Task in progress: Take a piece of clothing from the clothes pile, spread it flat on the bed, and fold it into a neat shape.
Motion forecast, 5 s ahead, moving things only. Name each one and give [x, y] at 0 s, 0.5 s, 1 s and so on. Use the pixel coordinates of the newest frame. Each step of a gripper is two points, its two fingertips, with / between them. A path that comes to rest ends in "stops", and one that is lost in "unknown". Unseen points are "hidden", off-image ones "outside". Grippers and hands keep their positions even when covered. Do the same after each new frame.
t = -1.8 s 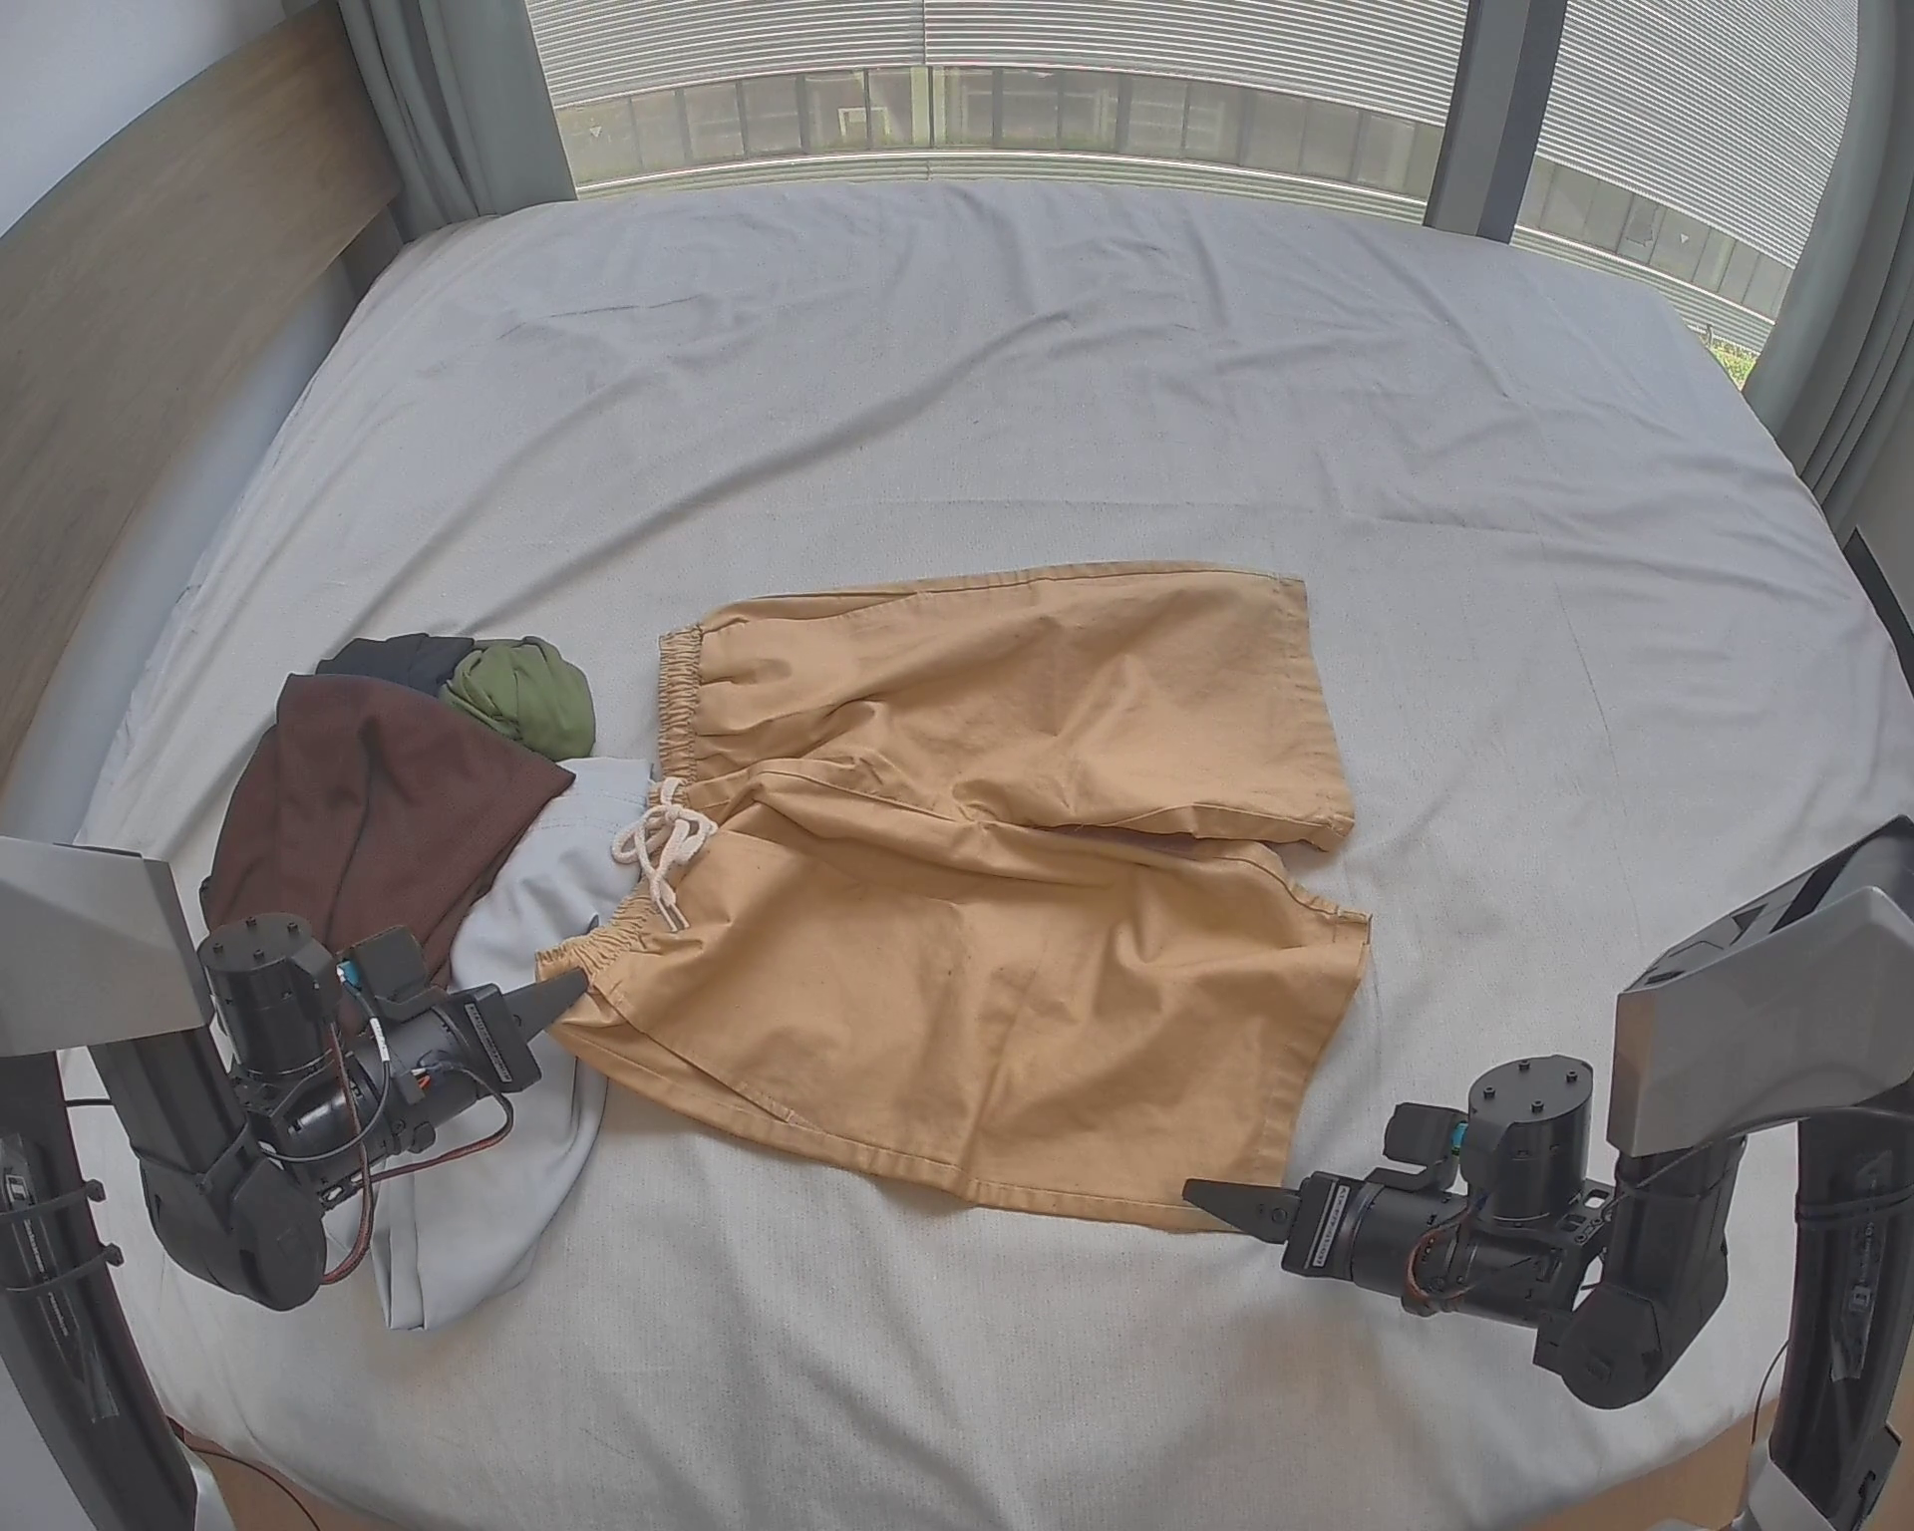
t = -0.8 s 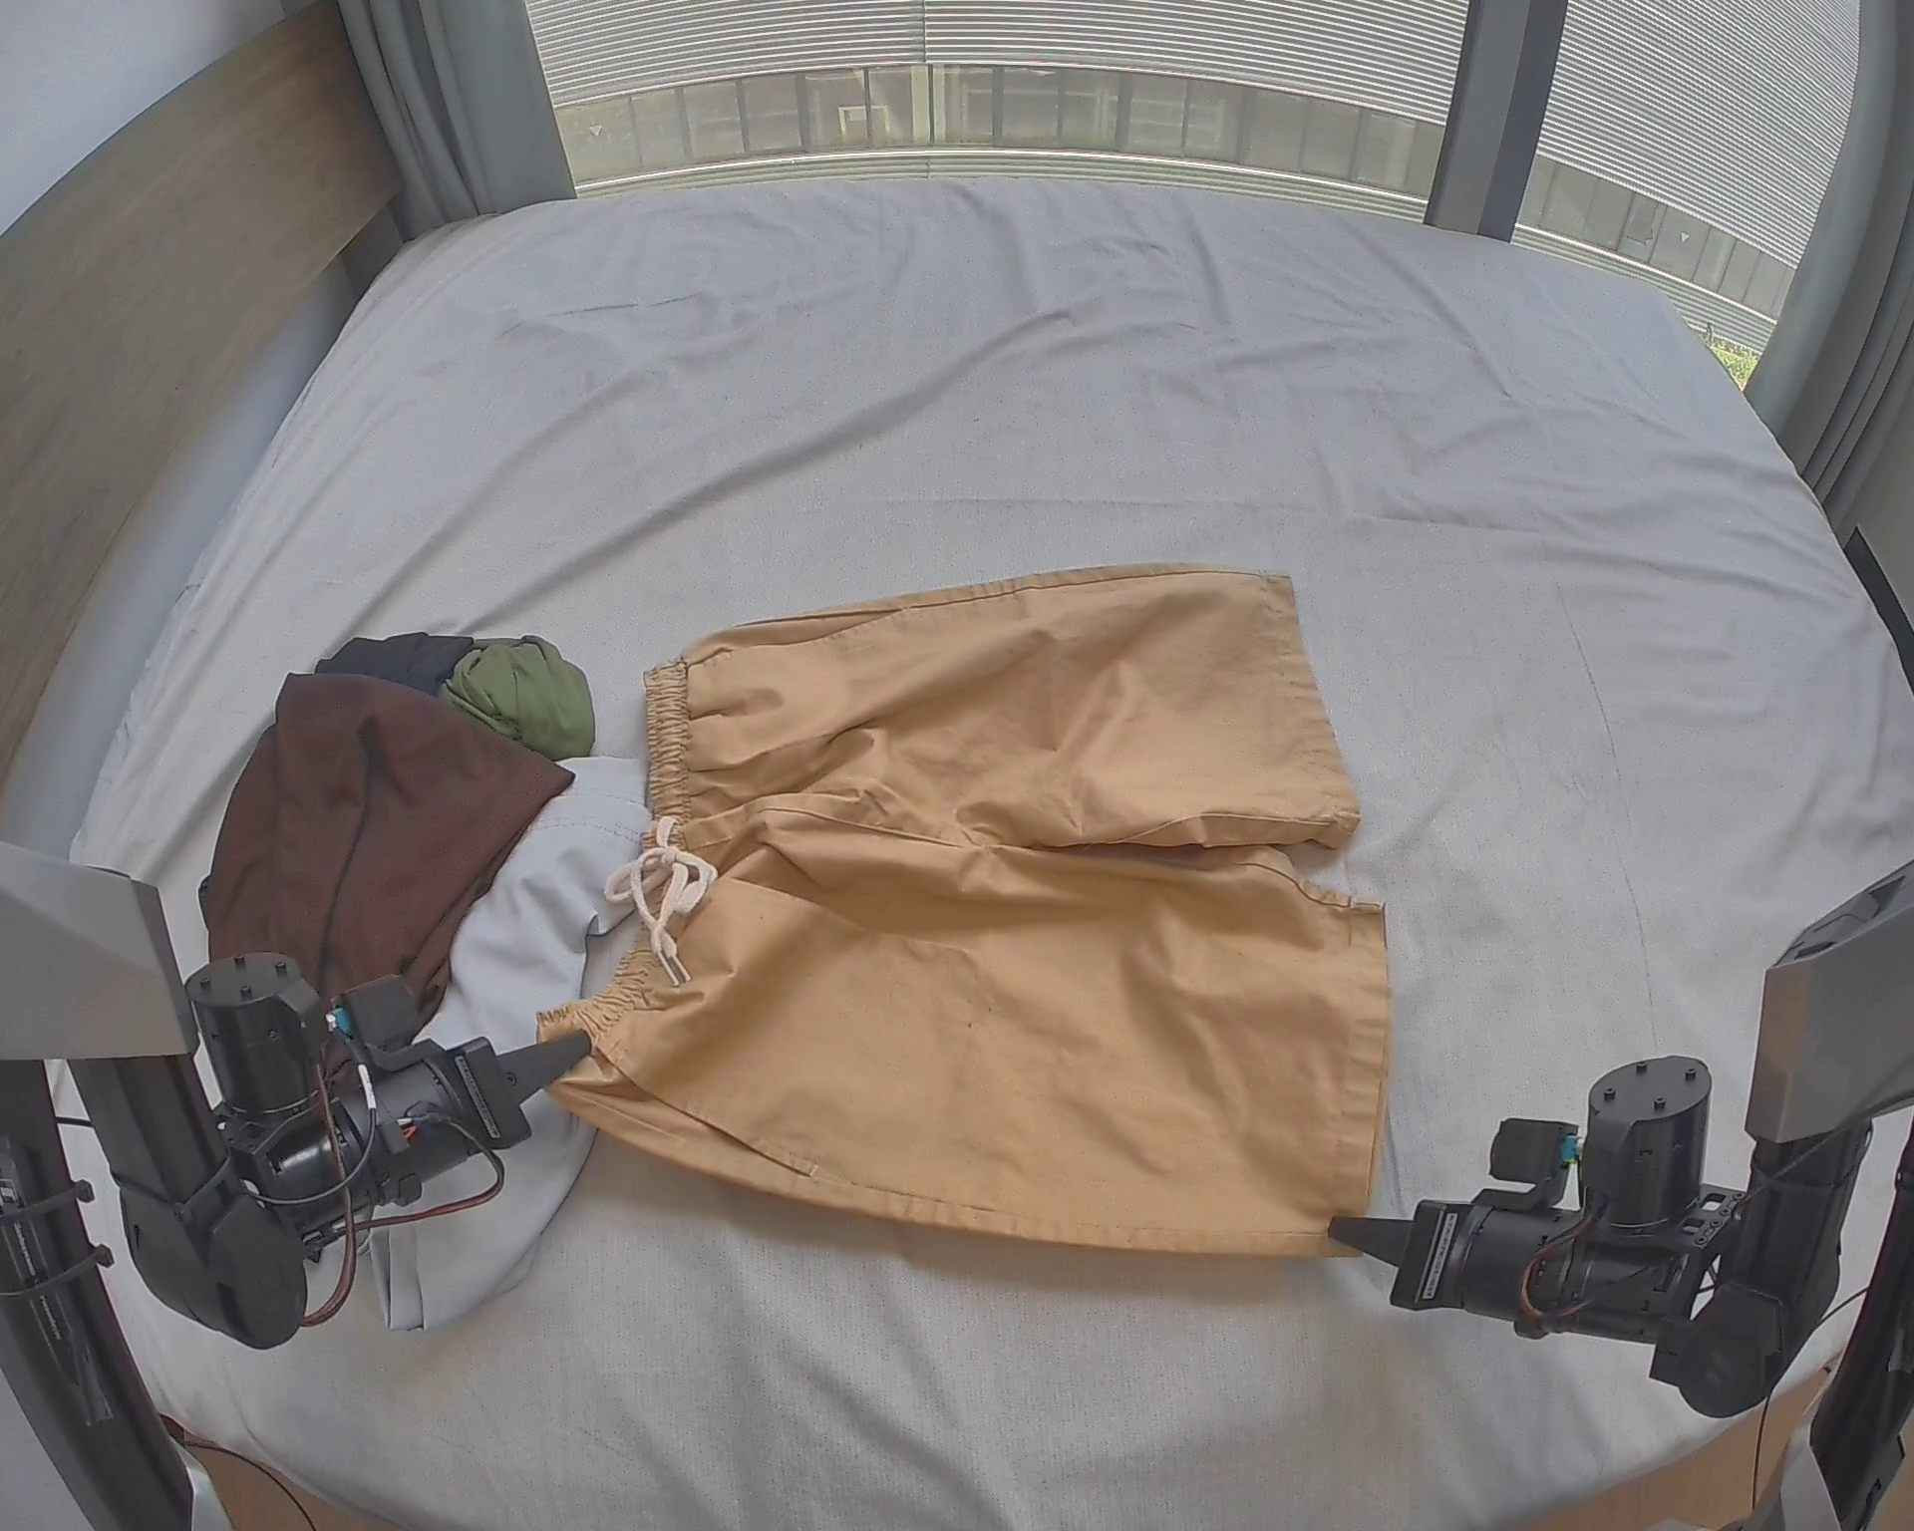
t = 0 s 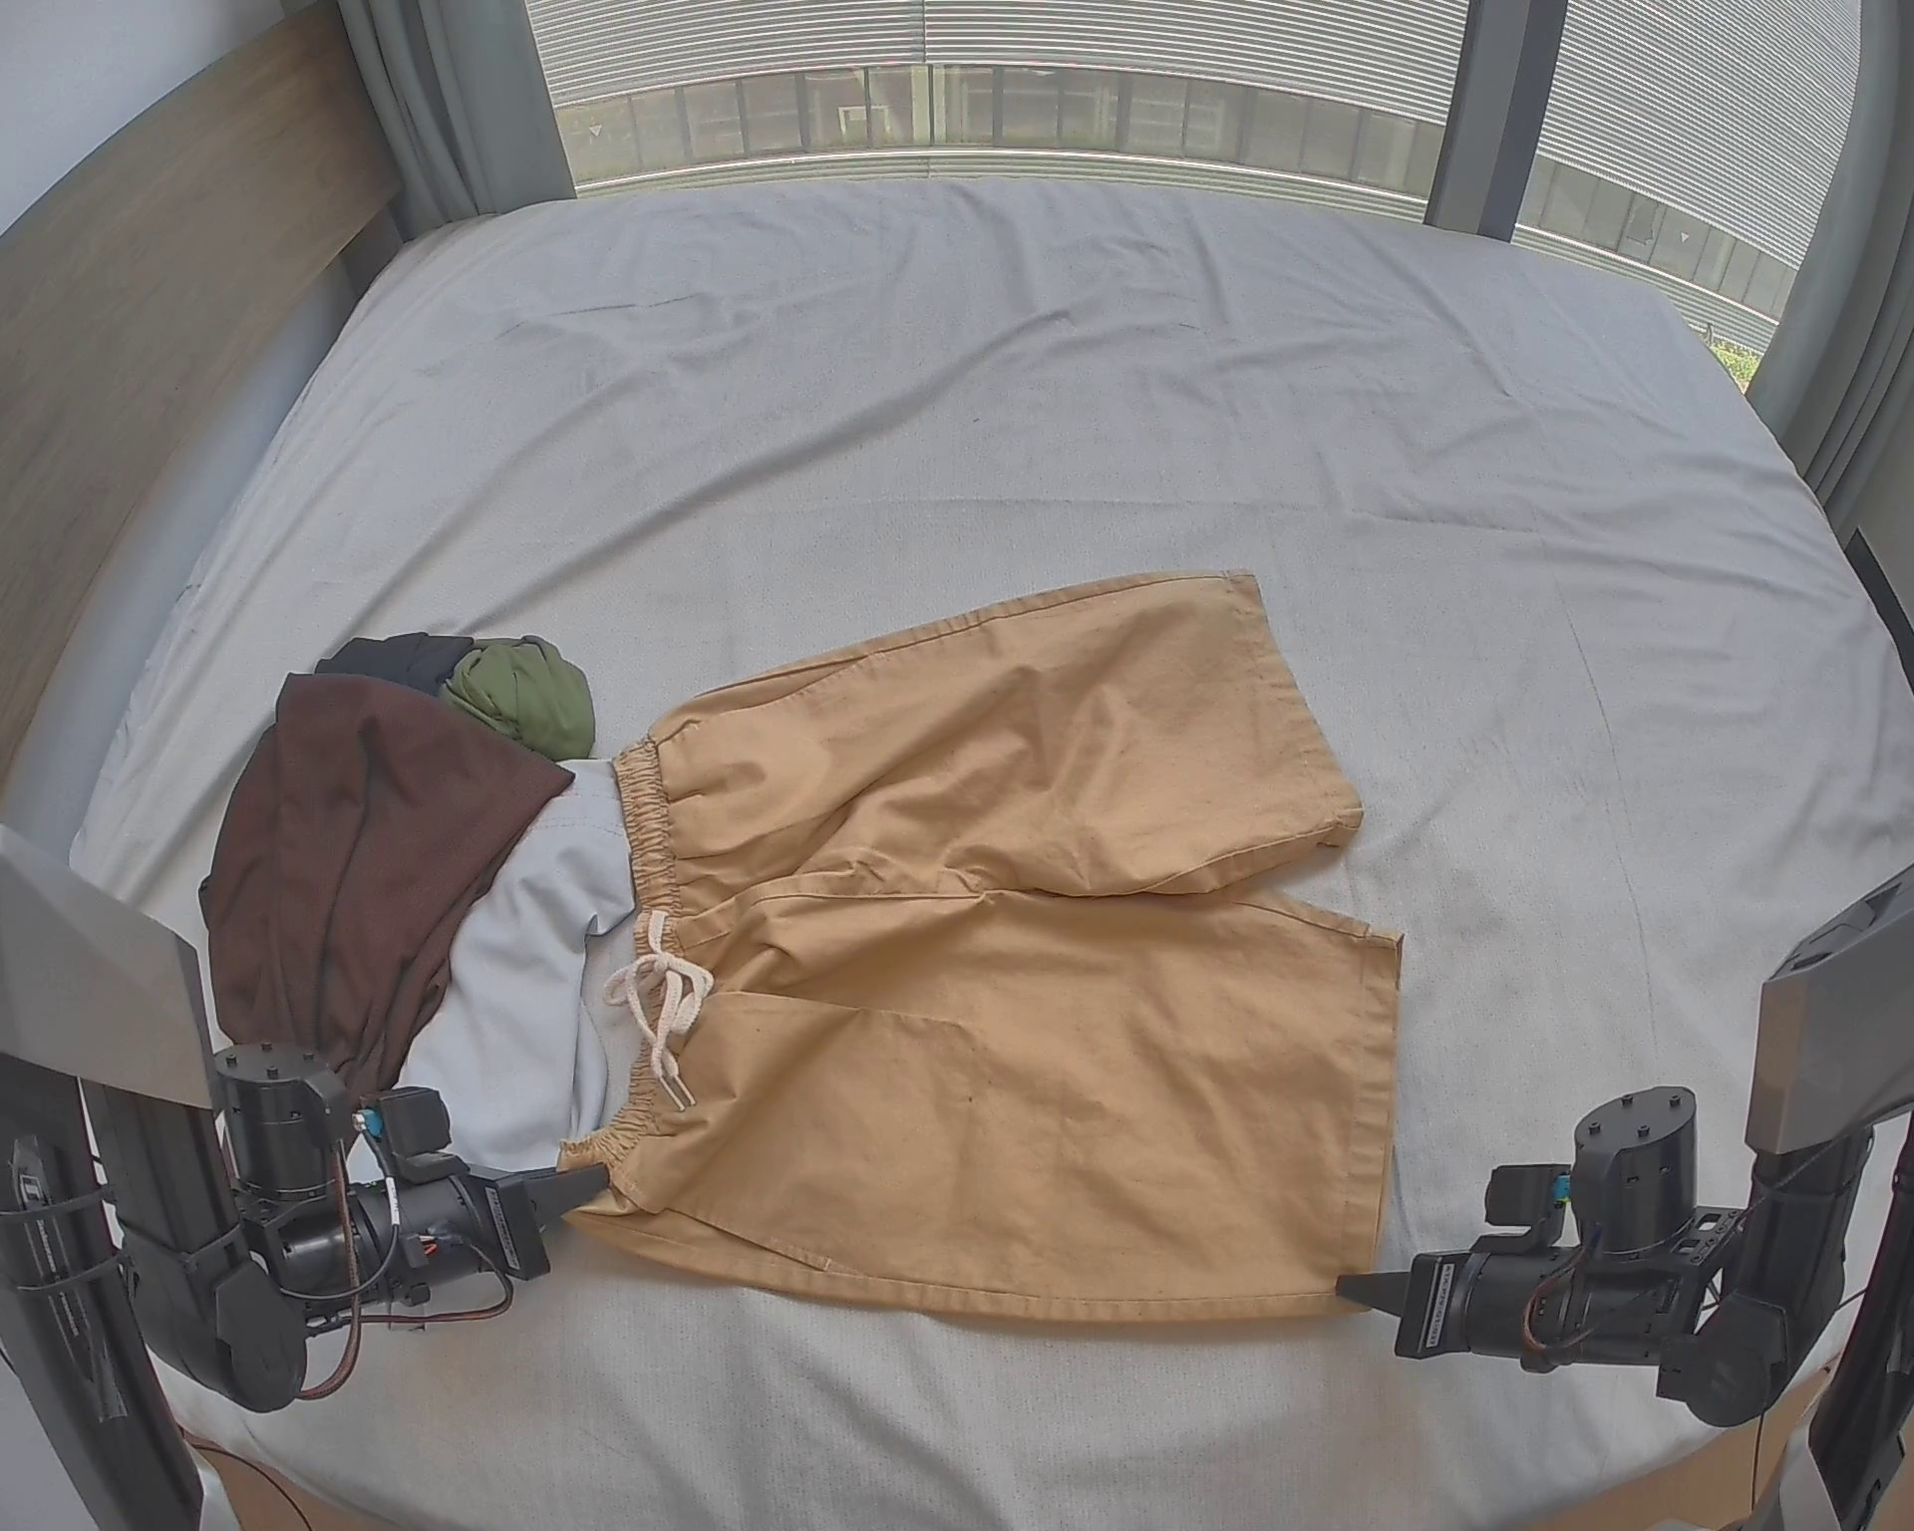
tan drawstring shorts: [1017, 966] [1017, 966] [1017, 966] [1017, 961] [1017, 955] [1014, 930] [1010, 881] [1008, 822] [1011, 807] [1019, 792] [1030, 770]
robot's left gripper: [596, 1174]/[604, 1176] [602, 1172]/[609, 1174] [606, 1168]/[614, 1170] [599, 1152]/[607, 1154] [578, 1120]/[585, 1121] [561, 1053]/[569, 1054] [540, 881]/[547, 879] [523, 791]/[529, 788] [530, 786]/[537, 783] [541, 759]/[547, 755] [536, 737]/[543, 732]
robot's right gripper: [1344, 1276]/[1350, 1276] [1289, 1275]/[1388, 1268] [1258, 1288]/[1359, 1288] [1310, 1285]/[1316, 1285] [1340, 1286]/[1346, 1286] [1363, 1251]/[1370, 1250] [1374, 1094]/[1379, 1094] [1395, 884]/[1399, 886] [1404, 791]/[1409, 794] [1401, 696]/[1406, 700] [1381, 615]/[1386, 619]

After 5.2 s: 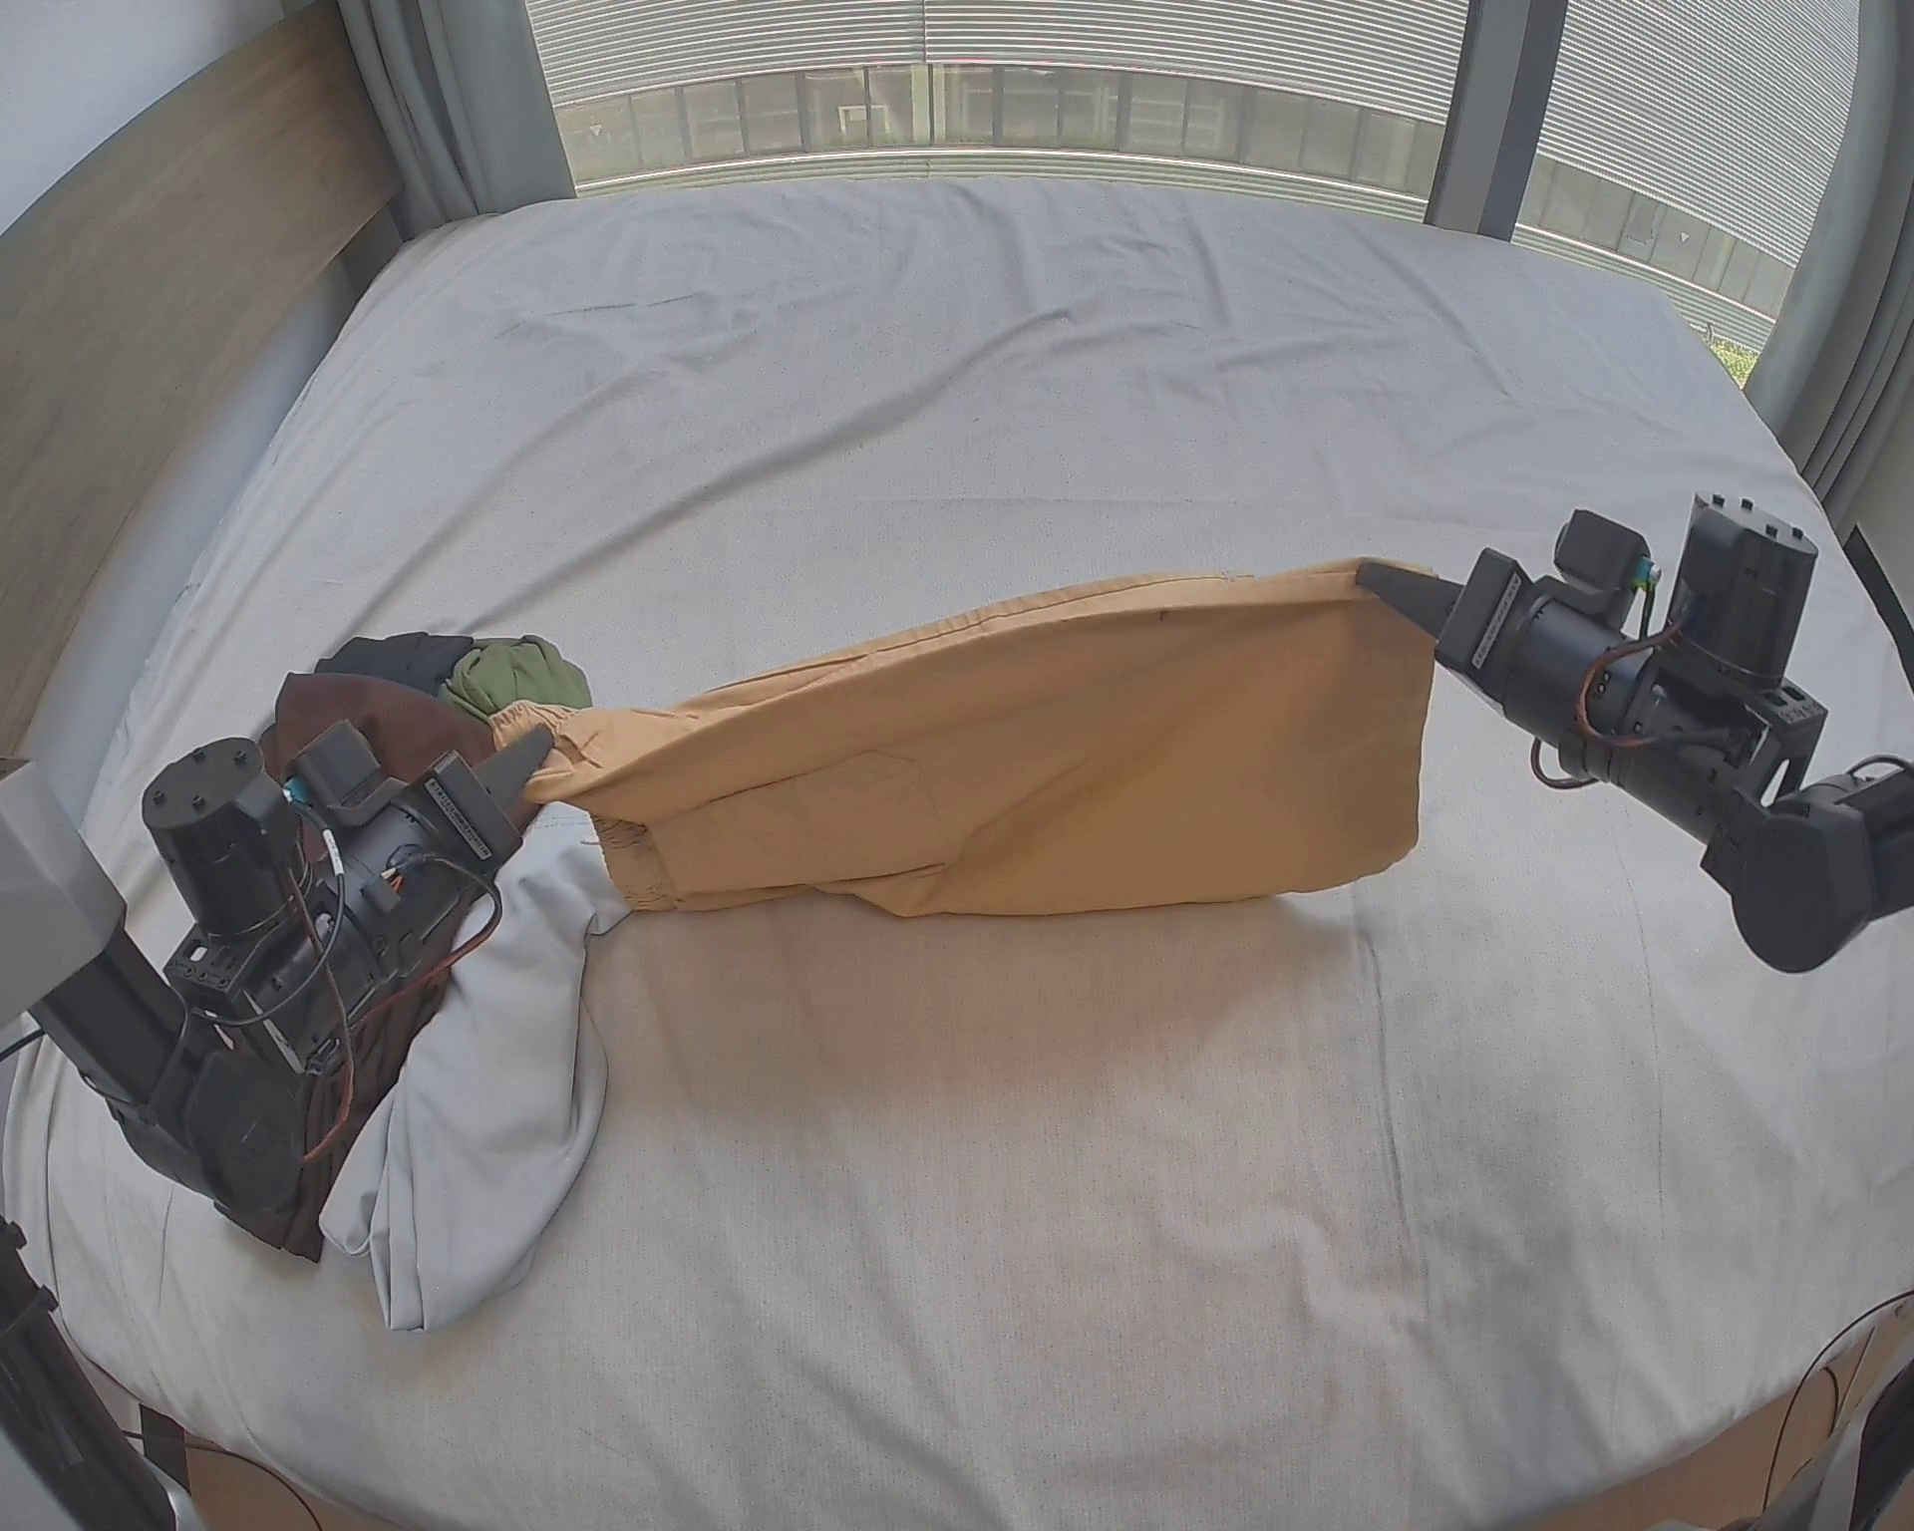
tan drawstring shorts: [1035, 760] [1026, 751] [1018, 745] [1007, 748] [990, 760] stops
robot's left gripper: [533, 739]/[539, 735] [528, 737]/[535, 732] [540, 736]/[547, 730] [546, 739]/[568, 720] [492, 729]/[571, 651] [522, 736]/[603, 660] [562, 798]/[658, 755] [508, 805]/[631, 830] [502, 827]/[623, 852] [495, 819]/[615, 842] [486, 810]/[606, 831]
robot's right gripper: [1368, 558]/[1373, 562] [1316, 511]/[1321, 515] [1287, 492]/[1292, 495] [1282, 505]/[1287, 509] [1234, 482]/[1316, 534] [1252, 618]/[1335, 660] [1267, 786]/[1337, 812] [1201, 878]/[1270, 913] [1174, 891]/[1241, 935] [1152, 876]/[1223, 921] [1106, 809]/[1179, 853]

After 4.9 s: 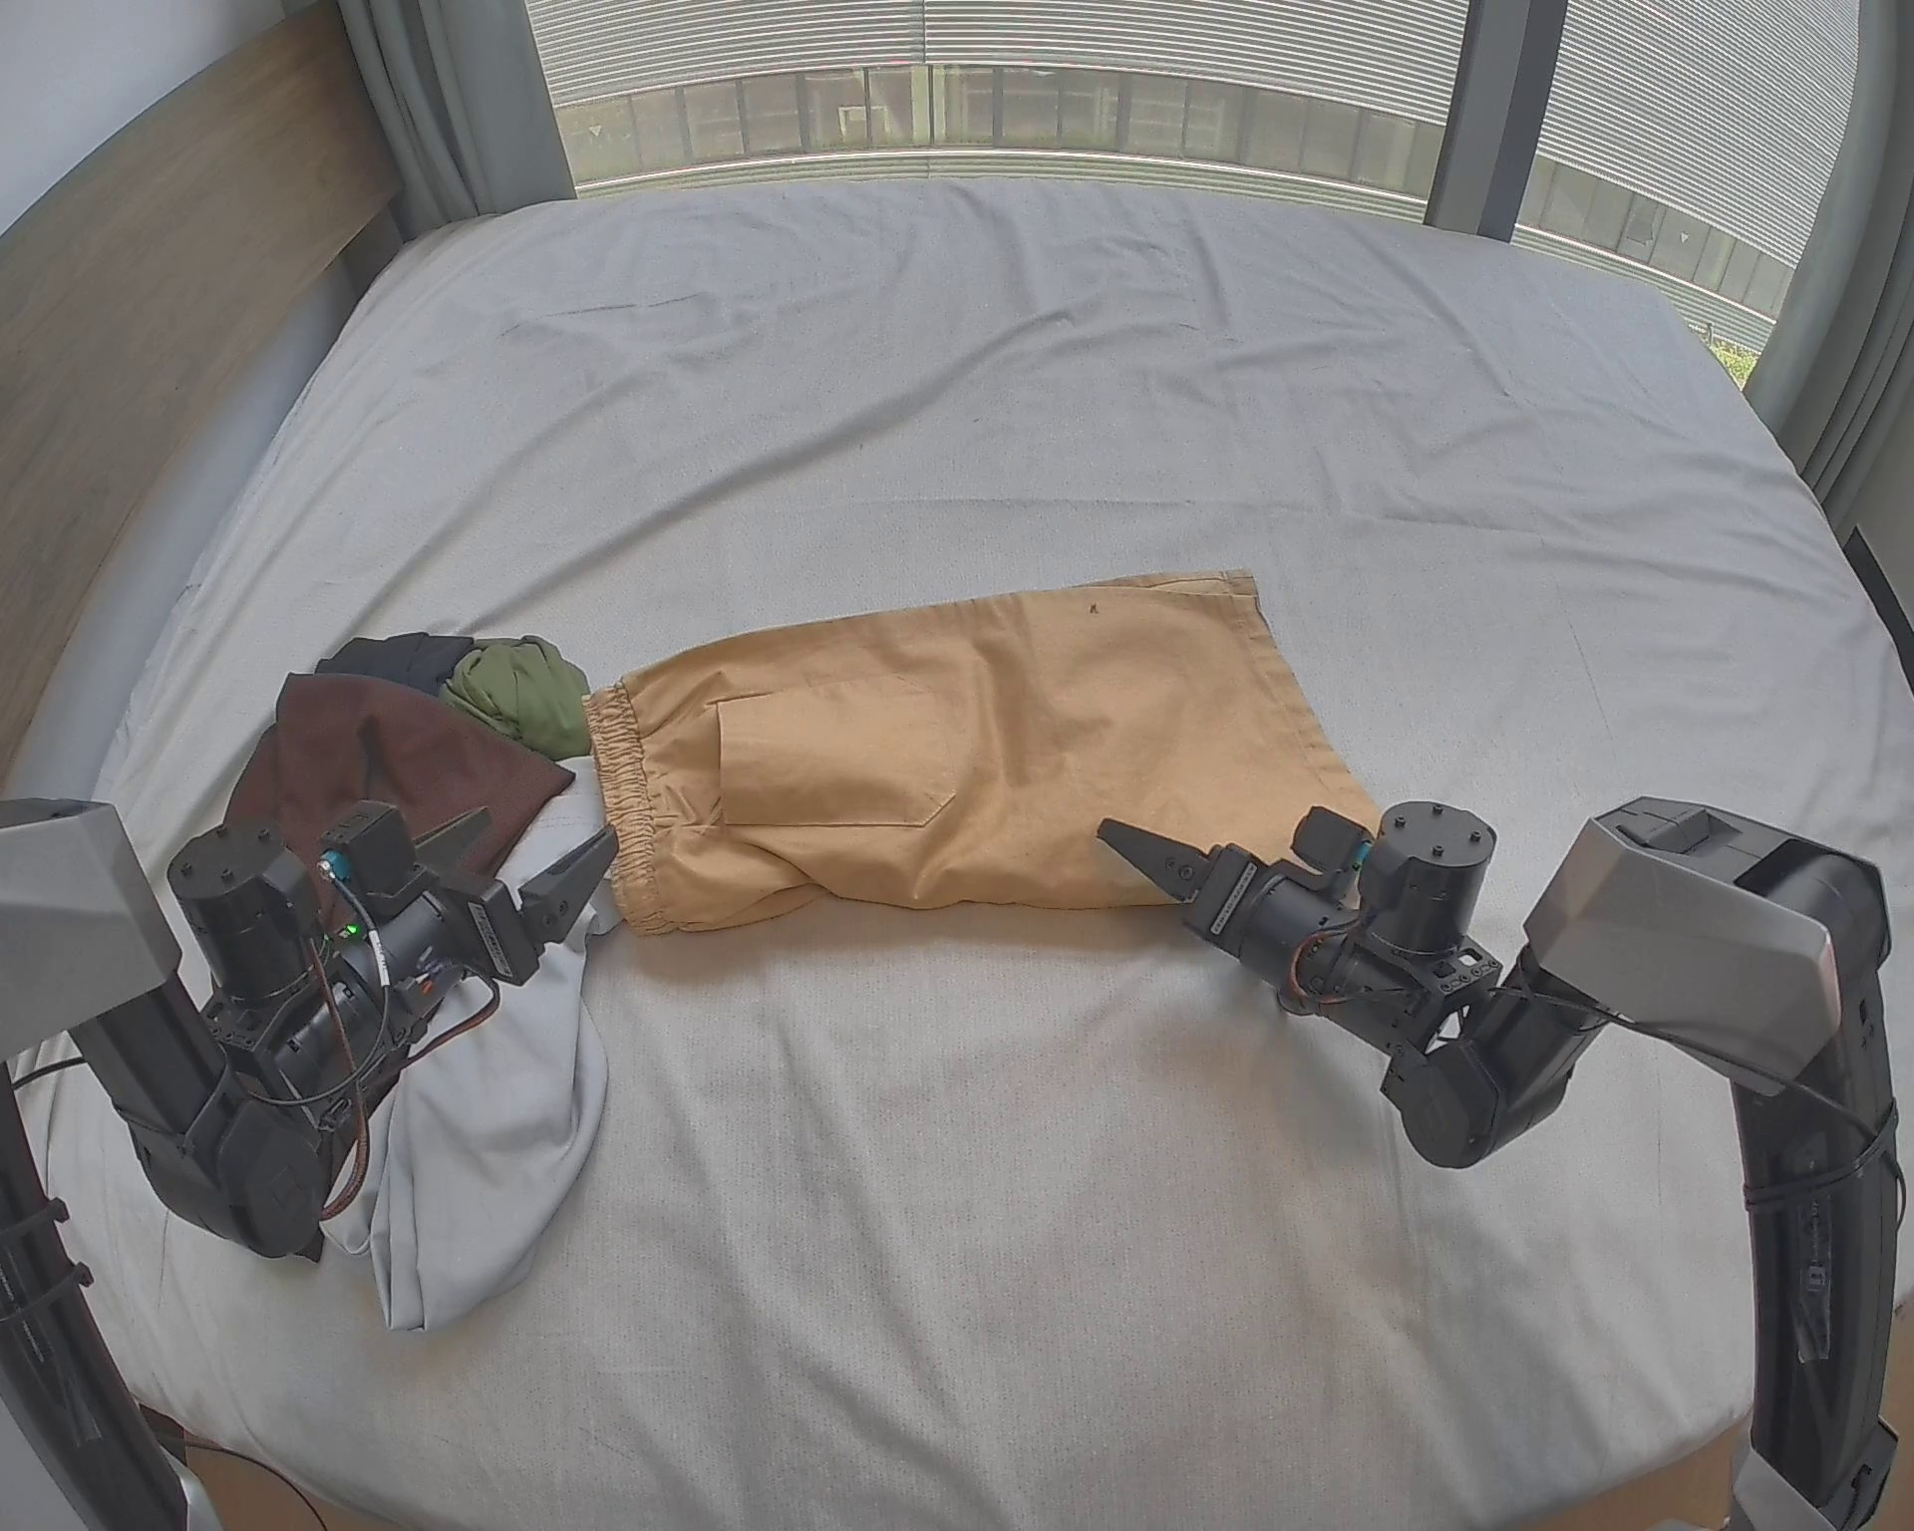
tan drawstring shorts: [990, 760] [990, 760] [996, 765] [1017, 789] [1055, 859] [1094, 928] [1126, 987] [1132, 1000] [1138, 1014] stops
robot's left gripper: [488, 813]/[607, 834] [480, 805]/[599, 824] [477, 800]/[595, 818] [470, 794]/[589, 811] [469, 791]/[588, 807] [470, 793]/[588, 810] [470, 793]/[588, 810] [478, 799]/[594, 809] [525, 825]/[639, 828] [536, 863]/[649, 867] [605, 932]/[707, 912]
robot's right gripper: [1116, 824]/[1189, 868] [1072, 782]/[1148, 823] [1094, 825]/[1105, 829] [1127, 864]/[1139, 868] [1172, 941]/[1185, 942] [1225, 1030]/[1239, 1028] [1275, 1130]/[1289, 1127] [1267, 1164]/[1287, 1159] [1167, 1309]/[1278, 1262] [1049, 1339]/[1151, 1263] [1118, 1039]/[1194, 991]

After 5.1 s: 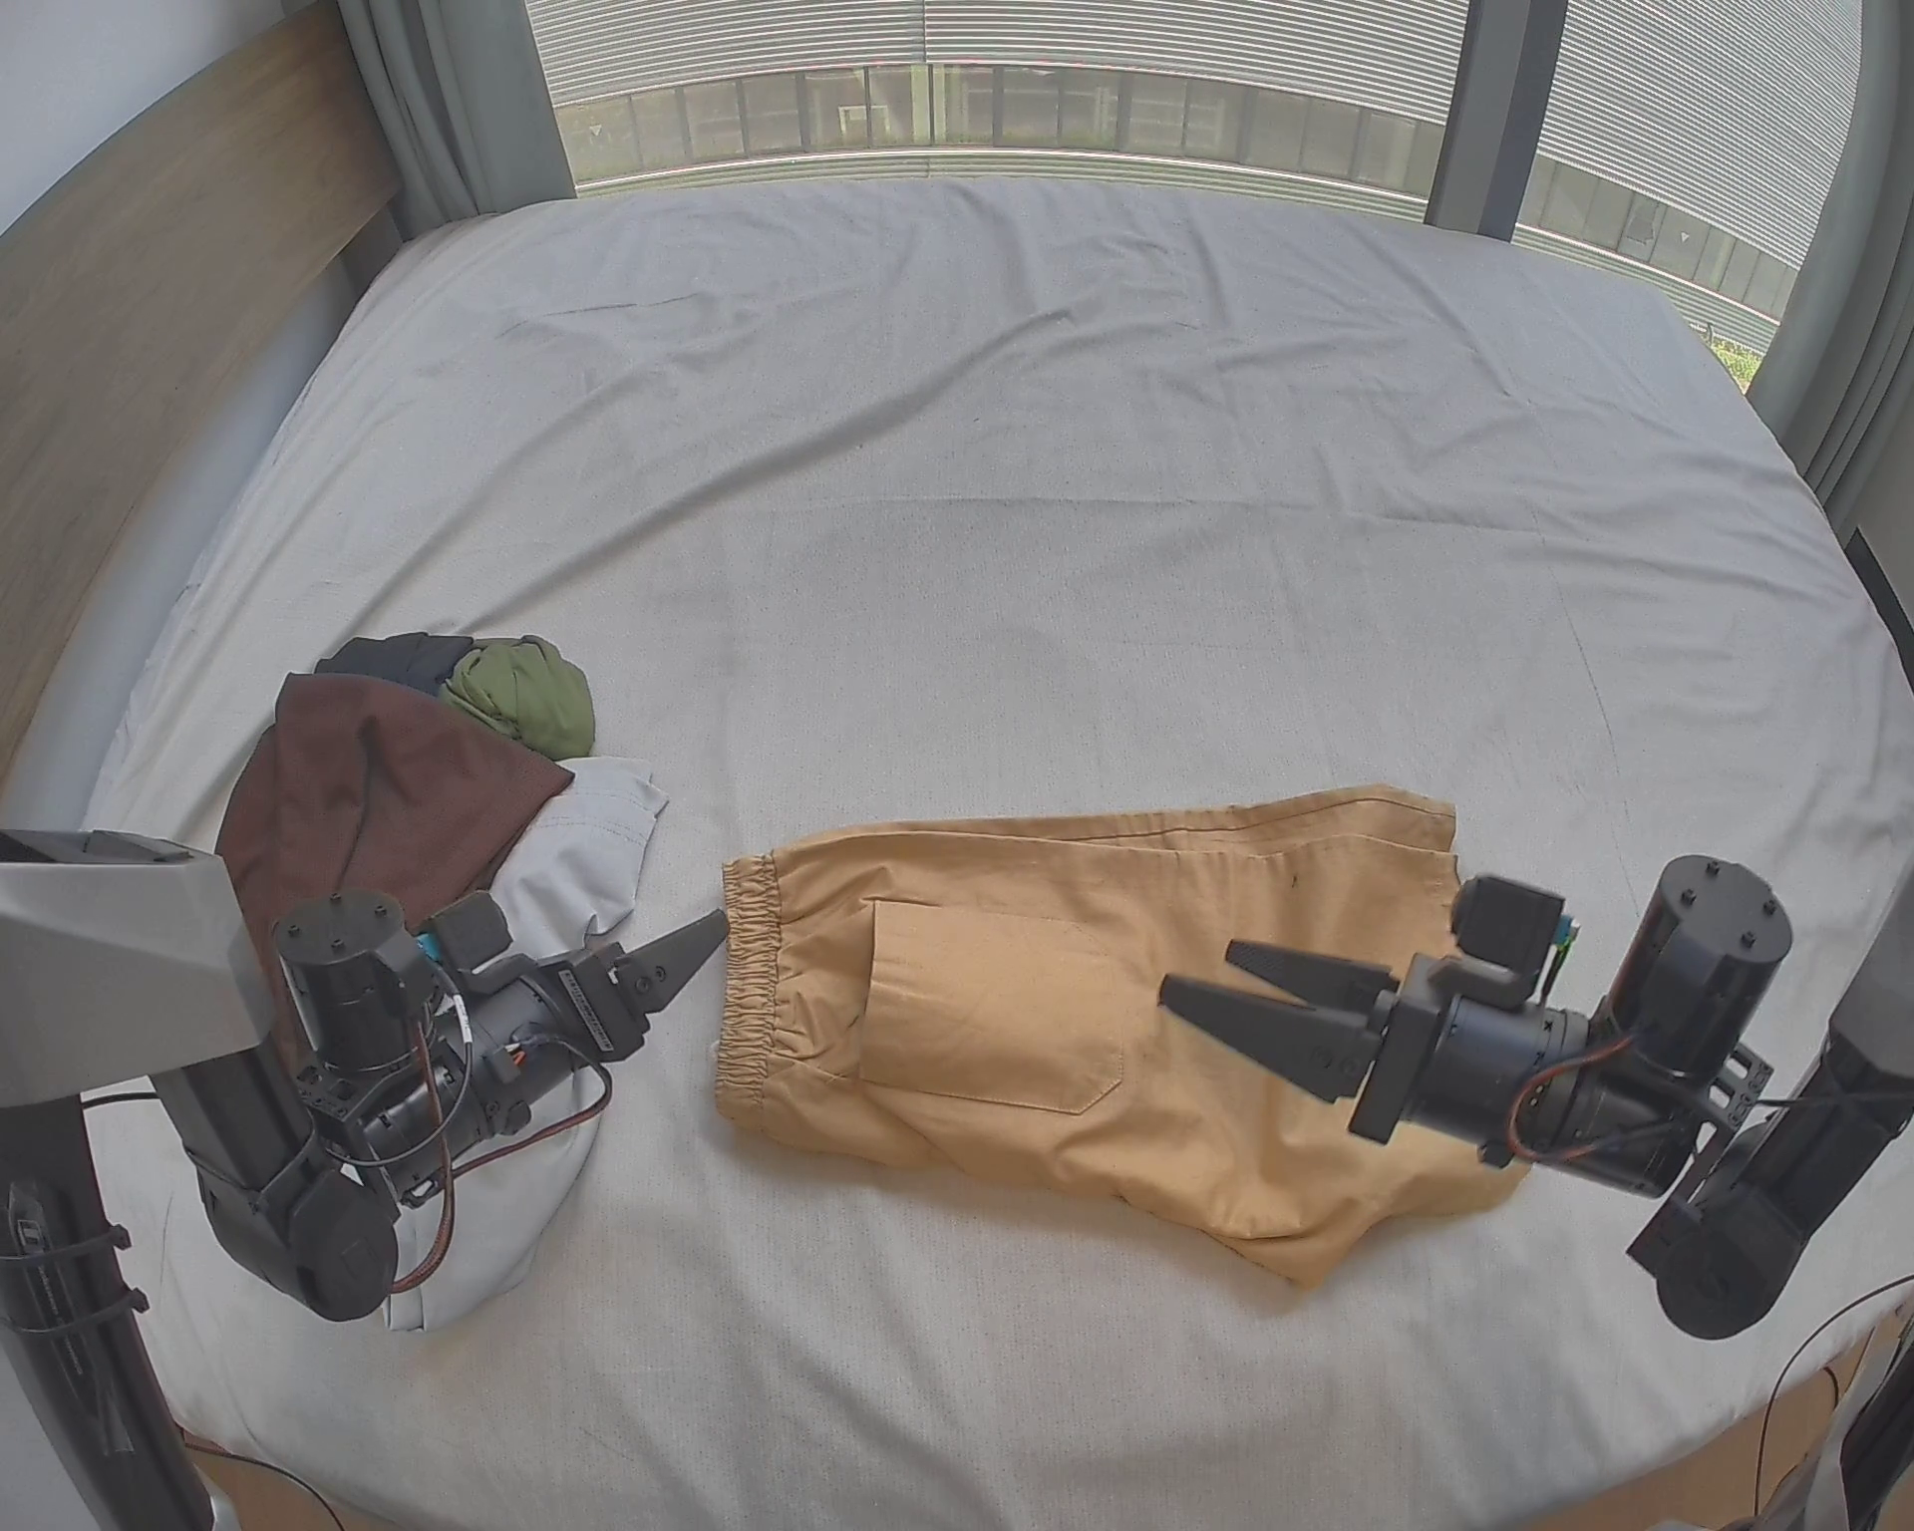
tan drawstring shorts: [1139, 1017] [1139, 1017] [1139, 1017] [1139, 1017] [1139, 1017] [1130, 1011] [1020, 1011] [1016, 1006] [1043, 1003] [1088, 1004] [1131, 1009]
robot's left gripper: [618, 944]/[719, 920] [699, 1049]/[793, 1005] [753, 1093]/[843, 1047] [781, 1036]/[851, 959] [787, 1013]/[844, 947] [783, 963]/[793, 951] [635, 948]/[645, 936] [612, 935]/[622, 923] [722, 871]/[733, 860] [837, 894]/[850, 886] [988, 924]/[1004, 918]
robot's right gripper: [1164, 985]/[1231, 947] [1242, 899]/[1296, 876] [1254, 890]/[1308, 869] [1251, 899]/[1306, 877] [1246, 906]/[1302, 883] [1248, 908]/[1304, 883] [1271, 907]/[1324, 885] [1261, 921]/[1315, 898] [1286, 891]/[1338, 873] [1328, 832]/[1376, 821] [1376, 761]/[1421, 758]

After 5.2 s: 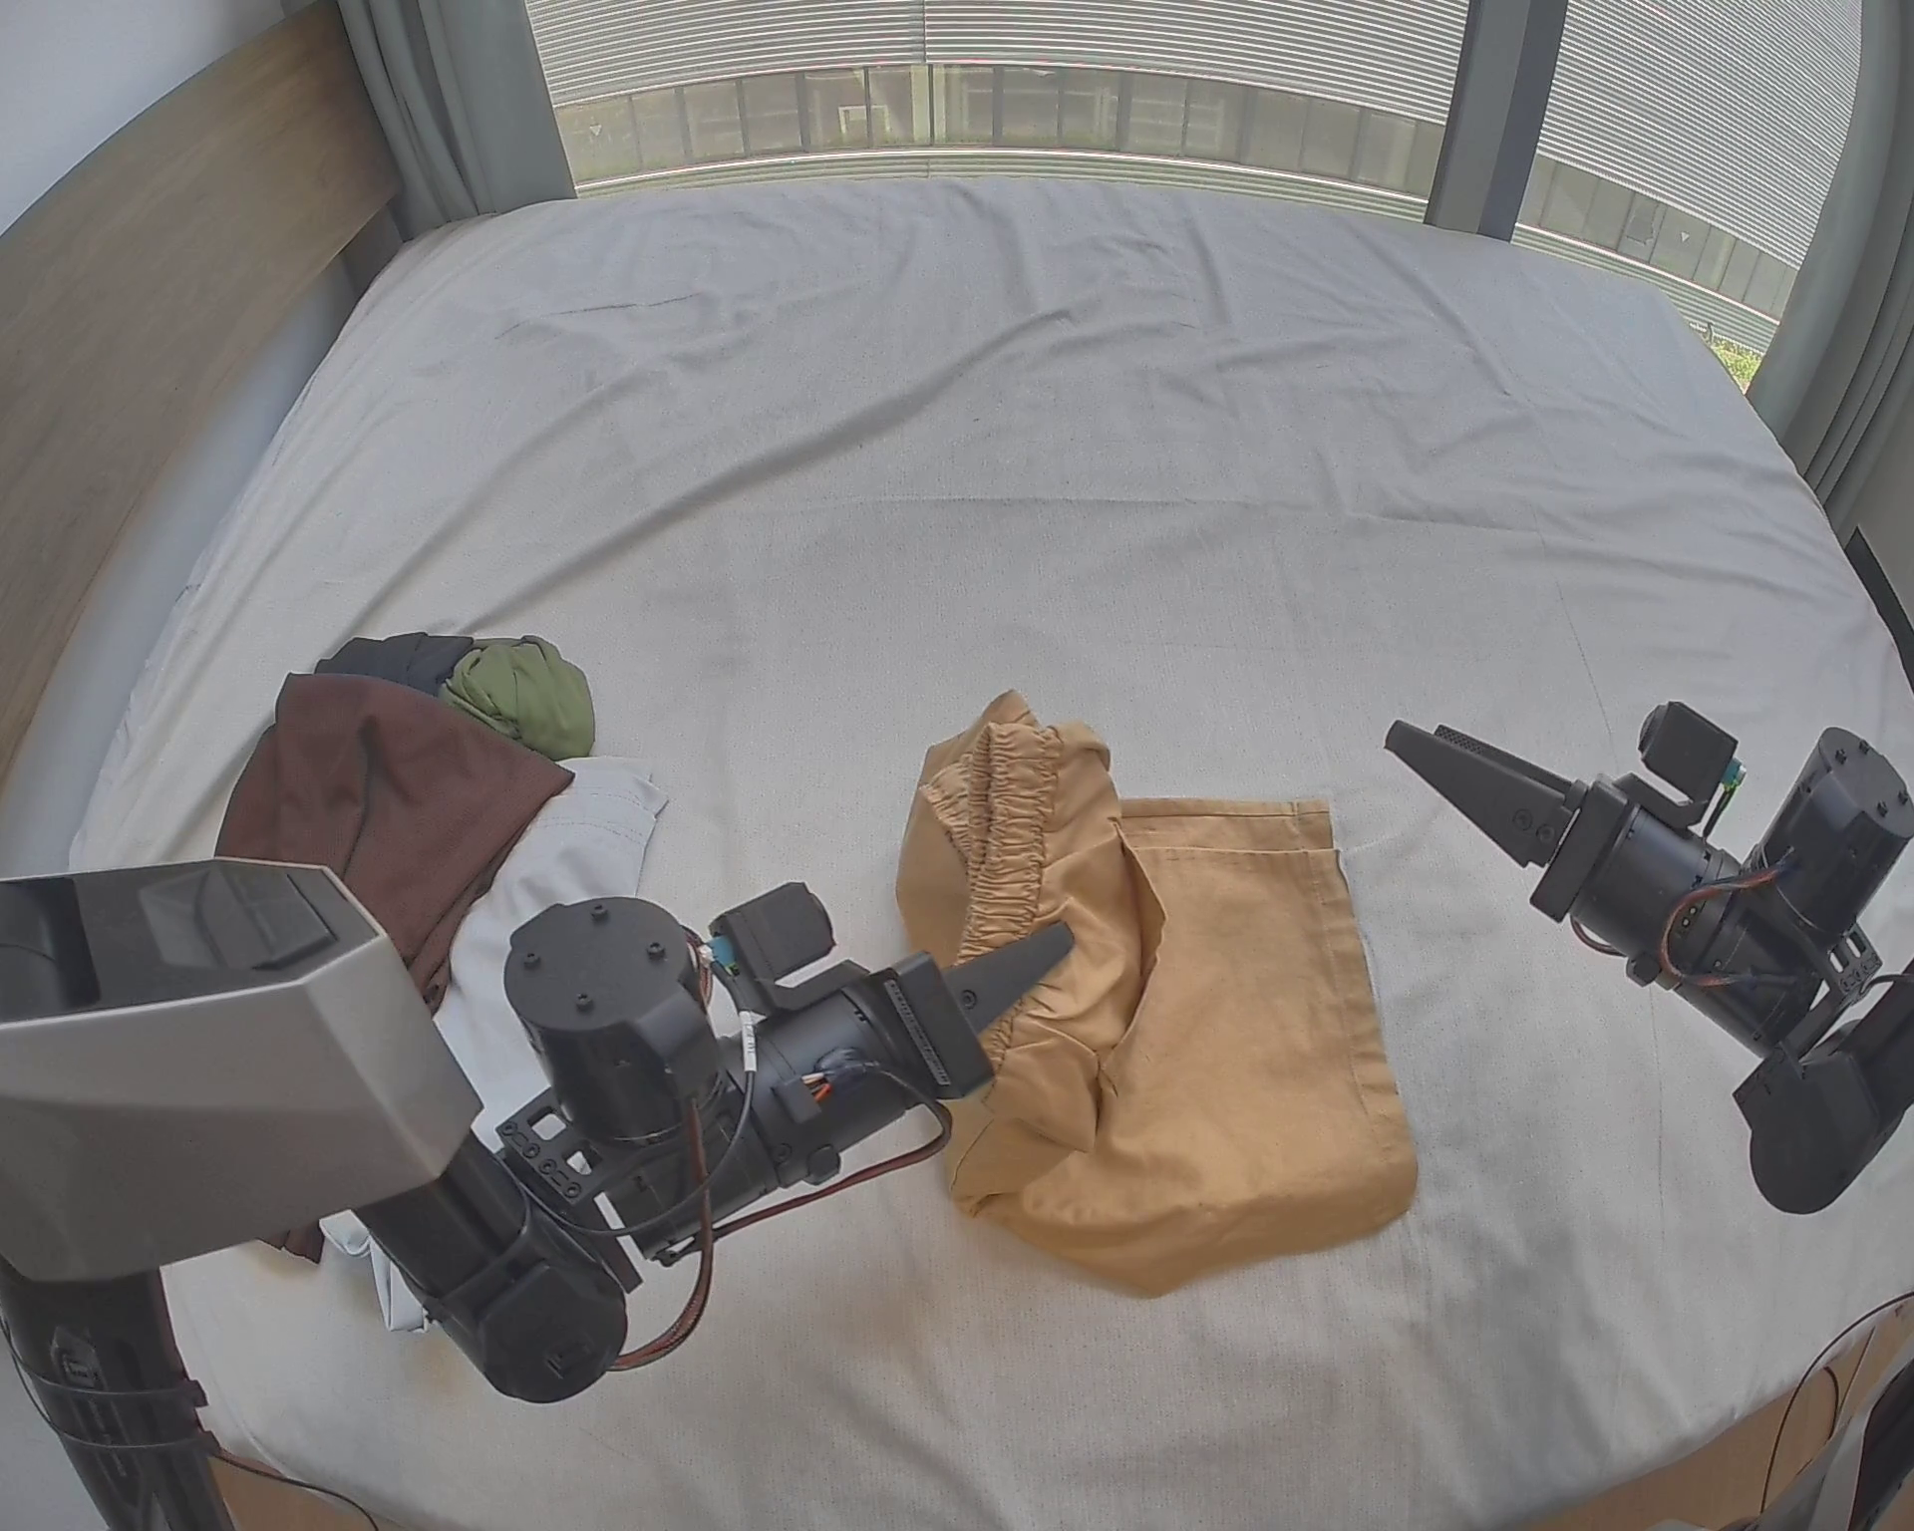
tan drawstring shorts: [1148, 1011] [1170, 1019] [1184, 1026] [1191, 1030] stops
robot's left gripper: [1044, 938]/[1060, 932] [1146, 959]/[1163, 954] [1220, 977]/[1238, 973] [1195, 974]/[1287, 954] [1149, 970]/[1275, 941] [892, 947]/[1010, 924] [574, 931]/[671, 963] [547, 1027]/[641, 1102] [554, 1047]/[646, 1119] stops
robot's right gripper: [1401, 724]/[1445, 727] [1442, 670]/[1484, 681] [1448, 663]/[1489, 674] [1448, 664]/[1489, 675] [1443, 680]/[1485, 690] [1412, 739]/[1457, 741] [1358, 876]/[1421, 854] [1384, 993]/[1456, 974] [1370, 1105]/[1451, 1079] [1337, 1126]/[1414, 1124] [1273, 1125]/[1344, 1136]

